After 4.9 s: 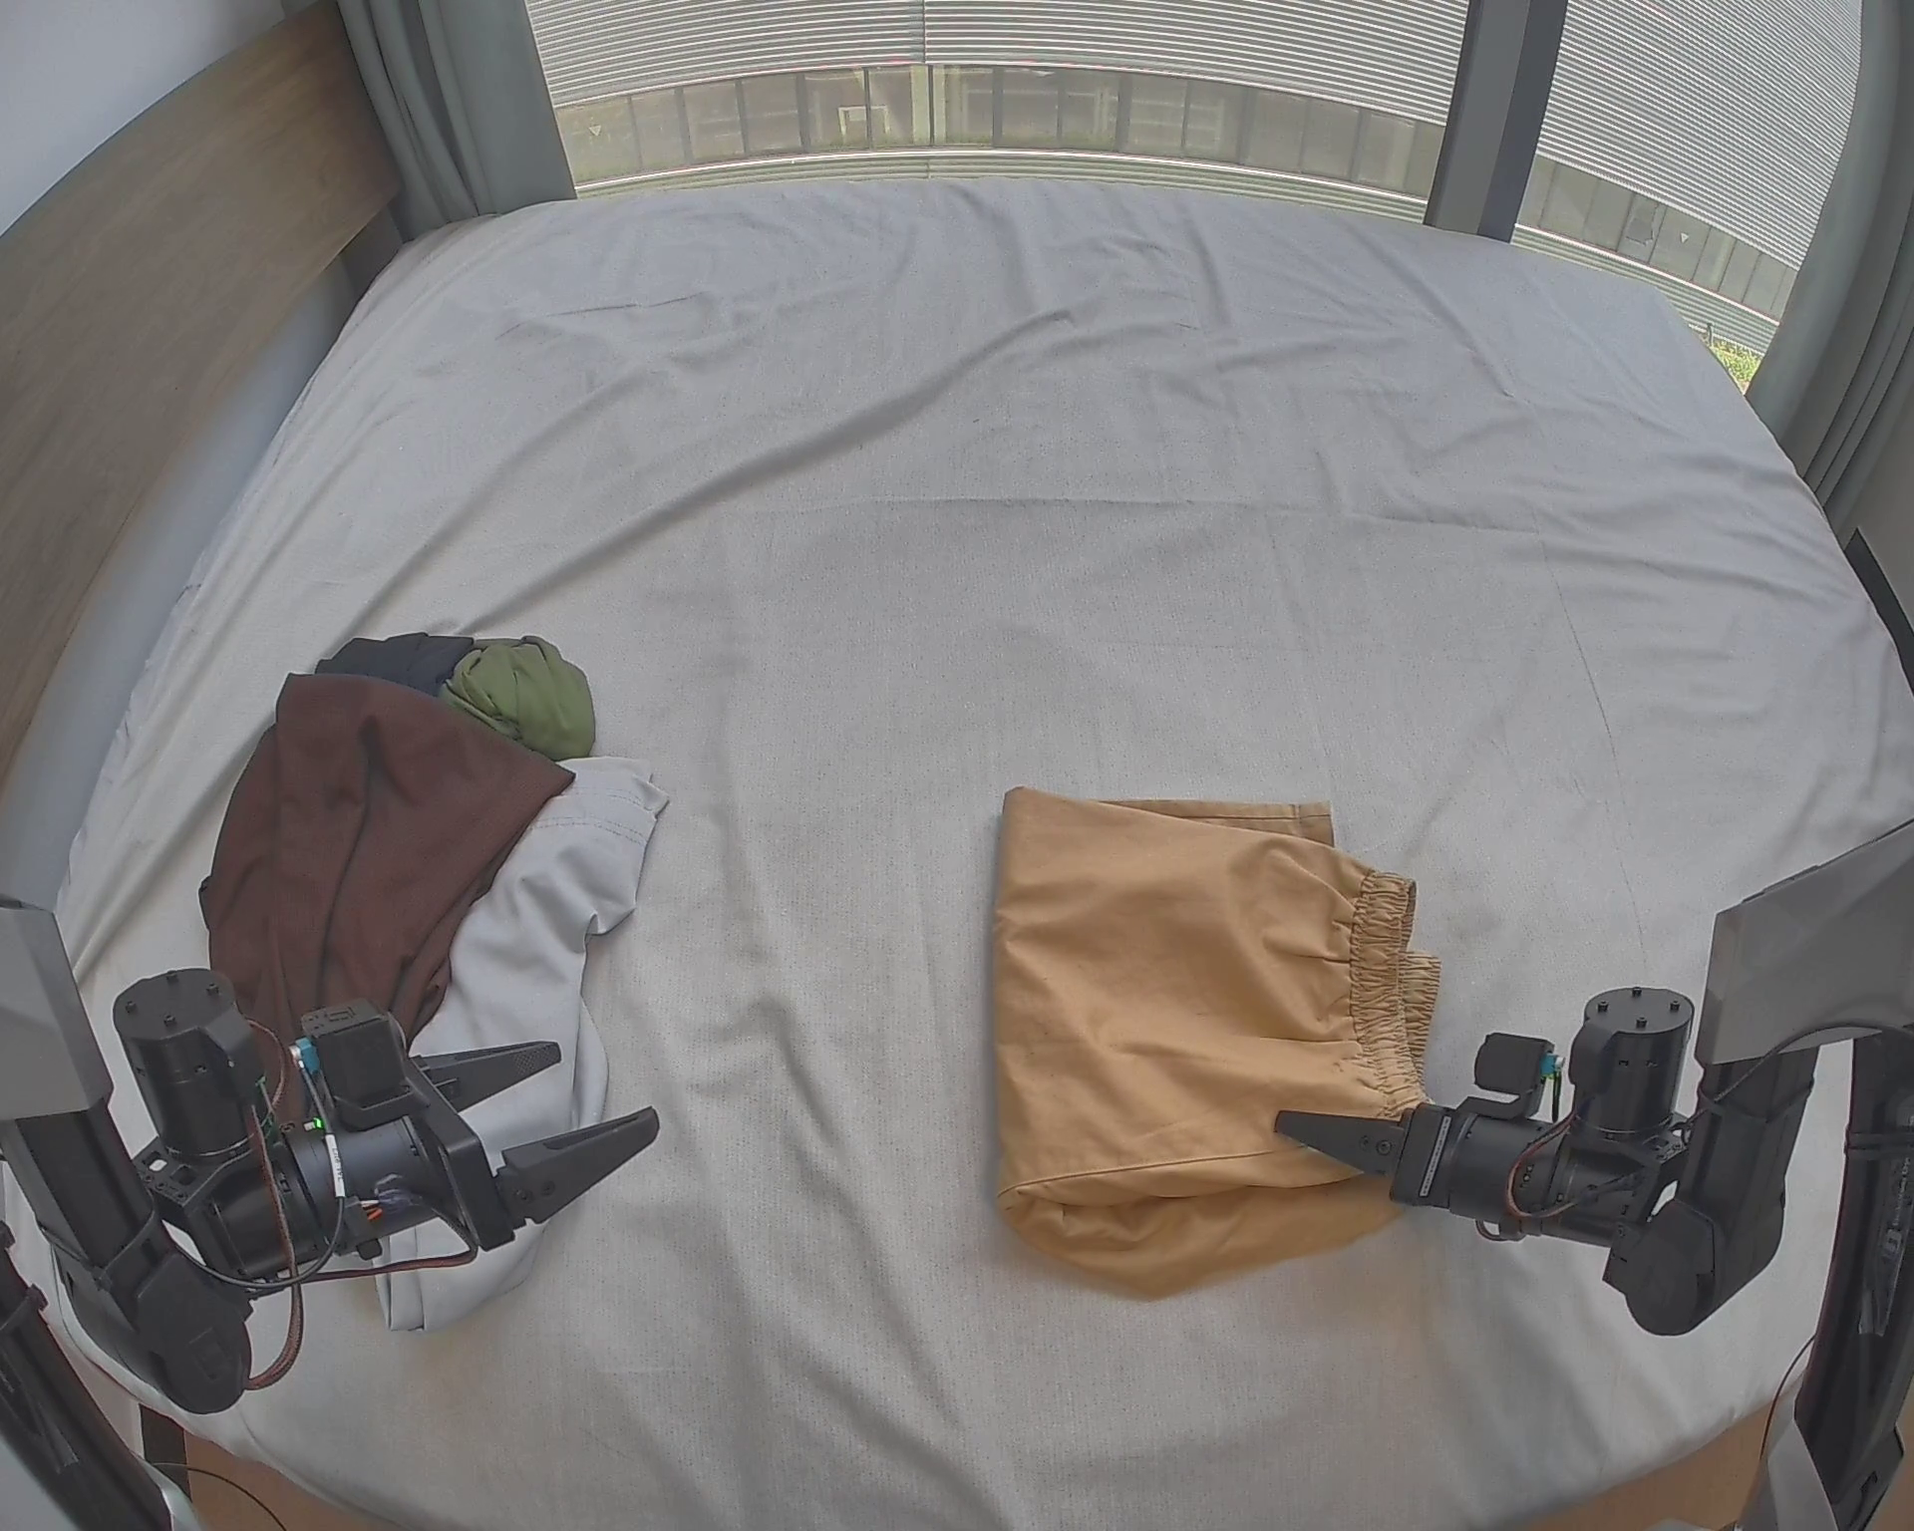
tan drawstring shorts: [1205, 1032] [1205, 1032] [1178, 1011] [1159, 929] [1141, 802] [1086, 673] [1061, 644] [1054, 680] [1048, 716] [1061, 746] [1068, 758]
robot's right gripper: [1284, 1119]/[1355, 1129] [1285, 1142]/[1305, 1145] [1253, 1058]/[1261, 1058] [1250, 879]/[1254, 882] [1243, 722]/[1246, 727] [1193, 555]/[1196, 565] [1125, 477]/[1129, 487] [1100, 466]/[1105, 475] [1115, 702]/[1122, 708] [1141, 792]/[1150, 799] [1110, 920]/[1177, 939]

